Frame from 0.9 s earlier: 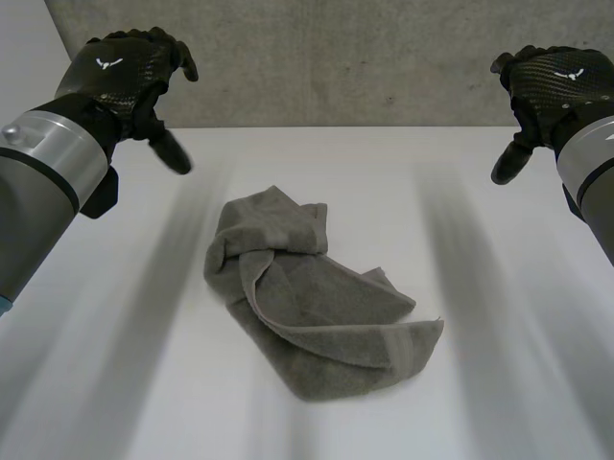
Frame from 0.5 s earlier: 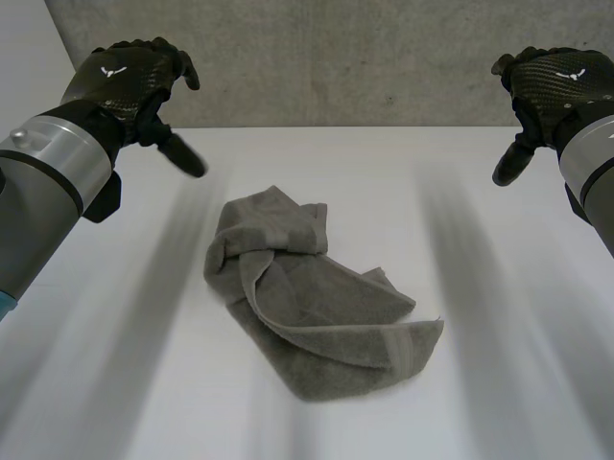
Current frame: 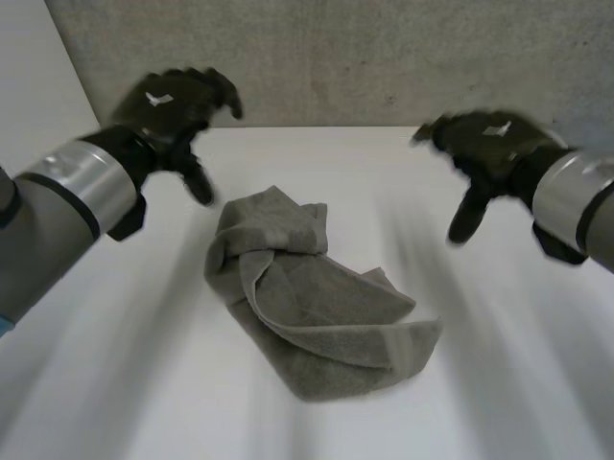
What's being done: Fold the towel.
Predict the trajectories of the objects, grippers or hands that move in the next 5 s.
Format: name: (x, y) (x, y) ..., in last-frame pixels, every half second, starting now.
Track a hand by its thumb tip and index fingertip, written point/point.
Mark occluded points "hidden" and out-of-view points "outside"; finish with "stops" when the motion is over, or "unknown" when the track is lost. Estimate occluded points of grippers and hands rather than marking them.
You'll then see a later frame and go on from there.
gray towel: (311, 299) (312, 277) (312, 256) (314, 246) (317, 253) (334, 255) (341, 257) (344, 259) (346, 260) (343, 244) (351, 214)
left hand: (208, 201)/(239, 117) (224, 199)/(253, 137) (241, 197)/(266, 157) (257, 225)/(280, 194) (273, 300)/(295, 255) (246, 248)/(267, 195) (240, 230)/(259, 187) (242, 230)/(259, 201) (241, 230)/(256, 213) (215, 194)/(228, 180) (142, 115)/(155, 100)
right hand: (456, 240)/(413, 142) (434, 225)/(403, 153) (412, 211)/(392, 165) (414, 211)/(399, 182) (453, 232)/(432, 208) (486, 256)/(464, 228) (490, 269)/(469, 241) (486, 277)/(467, 253) (485, 283)/(466, 260) (500, 239)/(483, 220) (535, 133)/(520, 121)

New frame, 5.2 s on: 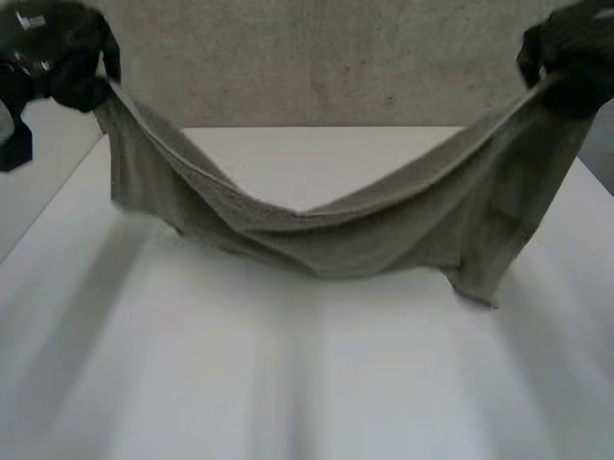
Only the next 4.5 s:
gray towel: (366, 206) (332, 111) (315, 233) (342, 230) (353, 227) (334, 163) (337, 171) (358, 238) (350, 252) (343, 267)
left hand: (106, 92)/(117, 80) outside (157, 213)/(166, 201) (116, 201)/(125, 189) (119, 175)/(128, 163) (116, 95)/(123, 82) (118, 107)/(125, 94) (125, 188)/(132, 176) (140, 207)/(150, 176) (156, 227)/(167, 175)
right hand: (547, 95)/(531, 84) outside (467, 268)/(451, 258) (554, 209)/(536, 195) (555, 173)/(537, 156) (547, 107)/(531, 85) (556, 118)/(540, 95) (575, 187)/(557, 167) (551, 221)/(526, 179) (528, 256)/(495, 191)

